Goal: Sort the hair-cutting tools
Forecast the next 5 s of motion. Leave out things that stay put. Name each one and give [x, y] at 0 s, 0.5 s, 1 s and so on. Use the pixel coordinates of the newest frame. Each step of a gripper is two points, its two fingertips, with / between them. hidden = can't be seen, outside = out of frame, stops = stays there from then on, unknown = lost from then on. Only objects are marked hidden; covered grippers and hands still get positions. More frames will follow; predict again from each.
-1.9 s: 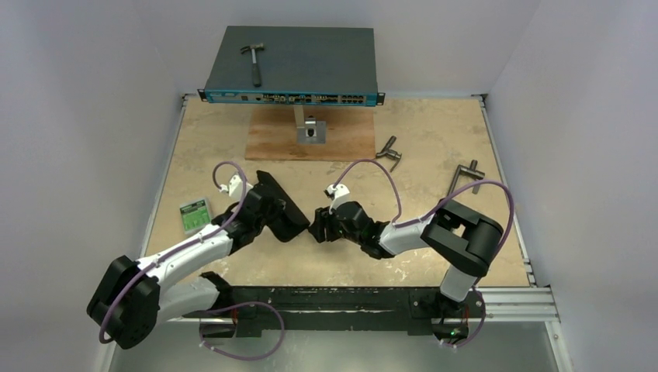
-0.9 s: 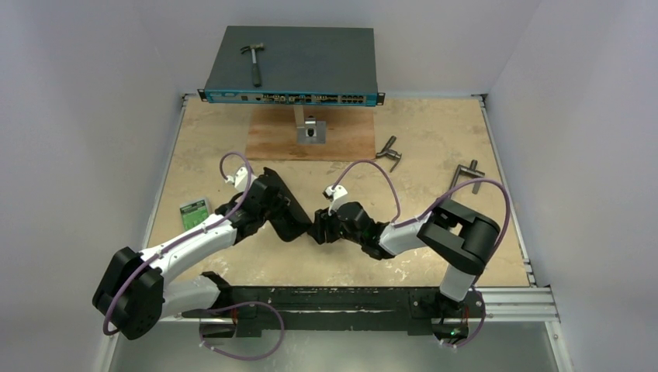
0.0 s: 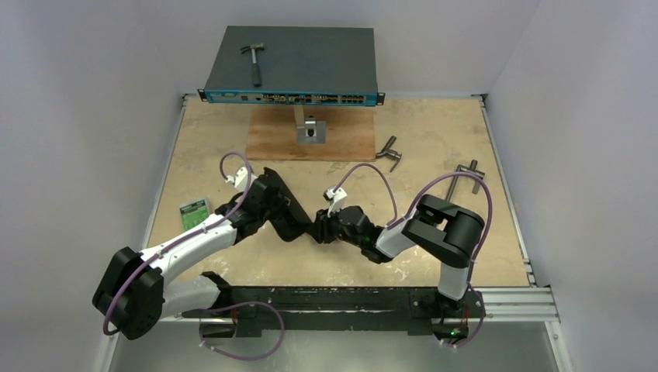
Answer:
robot's right gripper: [306, 229]/[312, 225] [309, 229]/[310, 228] [313, 230]/[314, 229] [314, 229]/[316, 229] [316, 236]/[317, 235] [317, 248]/[318, 247] [312, 240]/[322, 236] [311, 235]/[321, 231] [303, 230]/[313, 225] [307, 232]/[317, 227] [302, 229]/[310, 225]

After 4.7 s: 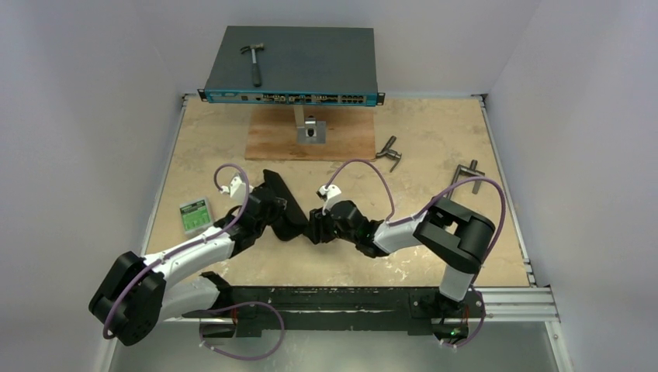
robot's left gripper: [283, 201]/[283, 201] [282, 201]/[282, 200] [282, 201]/[283, 200] [283, 206]/[284, 205] [285, 206]/[286, 205] [284, 206]/[284, 206] [281, 207]/[281, 206] [282, 201]/[283, 200] [295, 200]/[301, 197] [292, 196]/[309, 189] [260, 212]/[277, 203]
robot's right gripper: [304, 232]/[314, 226] [305, 227]/[308, 225] [308, 229]/[310, 228] [310, 232]/[312, 232] [314, 238]/[315, 237] [314, 243]/[315, 242] [313, 244]/[322, 238] [319, 238]/[336, 229] [310, 229]/[328, 218] [304, 225]/[322, 215] [306, 224]/[322, 215]

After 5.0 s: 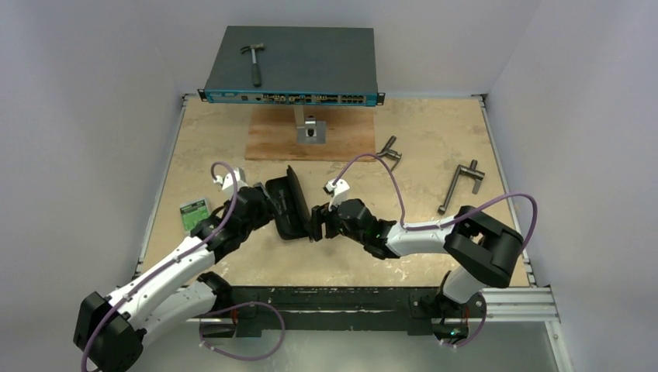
robot's left gripper: [260, 213]/[277, 204] [267, 223]/[281, 215] [282, 215]/[283, 215] [289, 215]/[290, 214] [291, 218]/[291, 217] stops
robot's right gripper: [306, 224]/[322, 215] [308, 224]/[323, 216] [312, 224]/[327, 216] [324, 234]/[338, 226] [320, 236]/[334, 230] [320, 231]/[327, 228] [324, 229]/[331, 227] [323, 231]/[333, 229] [321, 230]/[328, 228] stops

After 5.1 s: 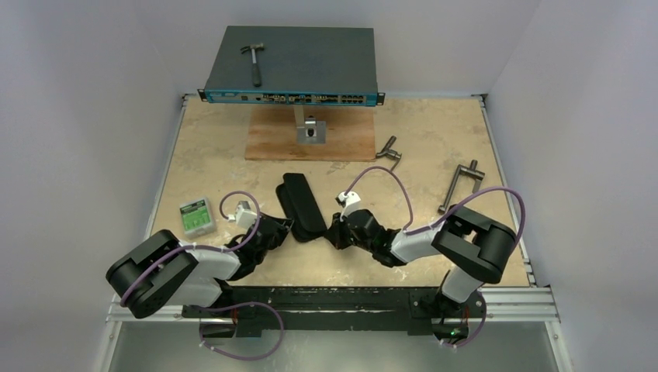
black zippered tool case: [300, 208] [306, 212] [306, 212] [308, 211] [309, 211] [304, 214] [310, 215] [311, 215] [310, 213] [314, 212] [317, 216]
robot's left gripper: [292, 222]/[292, 221] [292, 222]/[292, 221] [293, 222]/[293, 221] [294, 222]/[294, 221] [295, 221]/[296, 221] [290, 225]/[293, 222] [270, 234]/[285, 221] [280, 225]/[295, 214] [294, 219]/[309, 209] [301, 214]/[308, 210] [304, 217]/[304, 216]
robot's right gripper: [324, 235]/[325, 235] [319, 248]/[321, 247] [311, 252]/[313, 251] [305, 251]/[306, 250] [298, 255]/[303, 250] [299, 261]/[309, 248] [317, 228]/[330, 221] [323, 226]/[336, 222] [320, 225]/[330, 222] [317, 225]/[328, 222] [323, 224]/[335, 221]

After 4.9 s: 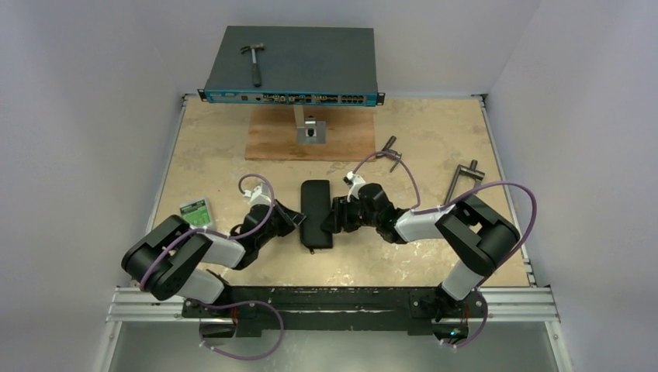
black zippered tool case: [317, 215] [319, 222] [319, 225] [322, 226] [322, 225] [326, 216] [329, 207] [334, 199] [342, 182] [347, 177] [347, 177]
robot's left gripper: [304, 216]/[304, 216] [306, 223]/[307, 222] [307, 224]/[308, 224] [309, 223]/[309, 223] [309, 222]/[310, 222] [313, 216]/[313, 216] [312, 207]/[314, 205] [283, 202]/[299, 203] [295, 216]/[312, 226] [314, 211]/[328, 224] [316, 211]/[328, 222]
robot's right gripper: [322, 225]/[334, 222] [324, 219]/[336, 218] [325, 223]/[337, 222] [323, 223]/[334, 223] [322, 226]/[329, 227] [321, 225]/[324, 226] [323, 216]/[324, 216] [329, 207]/[330, 207] [335, 188]/[338, 188] stops

